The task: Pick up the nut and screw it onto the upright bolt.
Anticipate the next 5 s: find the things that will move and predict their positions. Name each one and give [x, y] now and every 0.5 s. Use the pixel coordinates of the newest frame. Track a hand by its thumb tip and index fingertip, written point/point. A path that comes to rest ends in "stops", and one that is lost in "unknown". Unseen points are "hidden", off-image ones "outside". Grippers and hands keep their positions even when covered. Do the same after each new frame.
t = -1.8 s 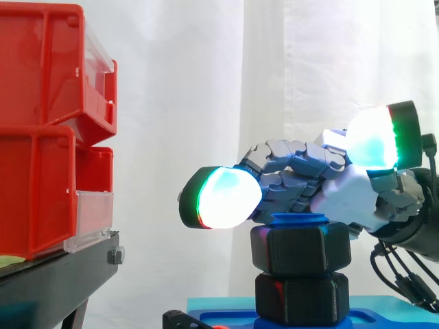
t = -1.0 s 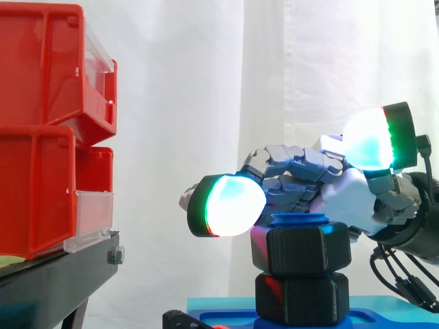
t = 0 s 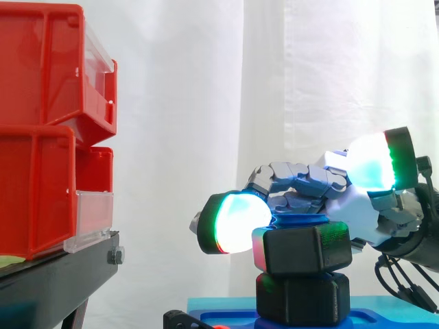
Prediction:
robot hand with glowing fingertips: [364, 158]/[246, 232] [358, 163]/[276, 251] [357, 162]/[265, 243] [358, 154]/[252, 223] [363, 153]/[247, 216] [366, 155]/[250, 221] [365, 156]/[262, 226] [364, 162]/[278, 234] [365, 163]/[287, 236] [365, 164]/[296, 239] [368, 156]/[280, 224]

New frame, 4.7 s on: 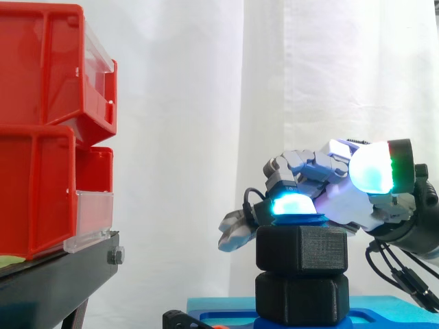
robot hand with glowing fingertips: [366, 164]/[299, 240] [370, 151]/[267, 213] [369, 149]/[241, 205] [364, 162]/[230, 221] [363, 168]/[240, 235] [363, 174]/[261, 249] [363, 173]/[282, 252] [361, 154]/[266, 216] [361, 140]/[239, 183] [363, 147]/[230, 189] [364, 162]/[228, 209]

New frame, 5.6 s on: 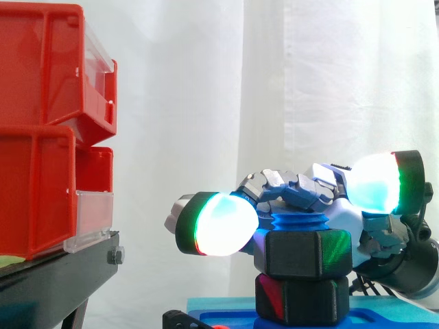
robot hand with glowing fingertips: [365, 180]/[226, 233] [368, 184]/[230, 242] [366, 182]/[255, 244] [366, 174]/[251, 231] [365, 167]/[247, 218] [365, 160]/[244, 204] [358, 162]/[228, 212] [350, 164]/[212, 220] [343, 167]/[196, 228] [353, 180]/[210, 256] [359, 188]/[229, 273]

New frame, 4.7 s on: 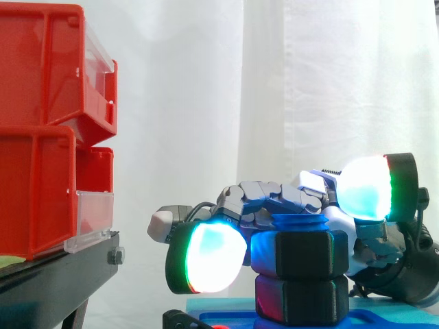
black hex nut: [300, 254] [305, 252] [305, 252] [306, 253] [309, 251] [307, 252] [301, 255] stops
robot hand with glowing fingertips: [357, 185]/[216, 268] [361, 189]/[237, 276] [362, 181]/[250, 266] [360, 184]/[255, 267] [359, 179]/[263, 264] [360, 169]/[263, 252] [360, 158]/[257, 235] [362, 162]/[240, 226] [364, 166]/[224, 218] [363, 176]/[231, 241] [361, 186]/[245, 272]

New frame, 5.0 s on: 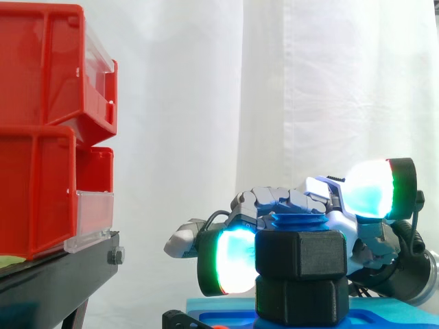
robot hand with glowing fingertips: [361, 186]/[245, 272] [359, 191]/[259, 271] [355, 181]/[264, 259] [354, 171]/[230, 223] [356, 183]/[233, 245] [353, 195]/[248, 270] [349, 193]/[246, 262] [350, 189]/[226, 253] [349, 199]/[224, 272] [350, 193]/[225, 270] [354, 182]/[232, 264]

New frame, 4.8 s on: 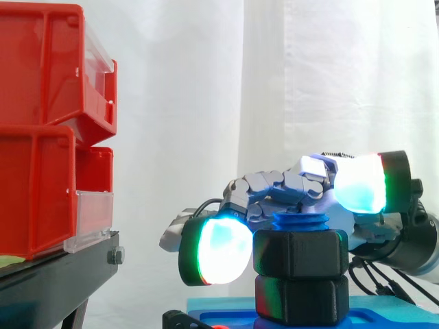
robot hand with glowing fingertips: [353, 182]/[226, 260] [355, 183]/[239, 267] [355, 184]/[241, 267] [352, 184]/[246, 268] [350, 185]/[248, 271] [350, 180]/[250, 265] [360, 151]/[255, 233] [383, 85]/[265, 162] [416, 16]/[287, 80] [438, 45]/[401, 123] [438, 58]/[369, 160]

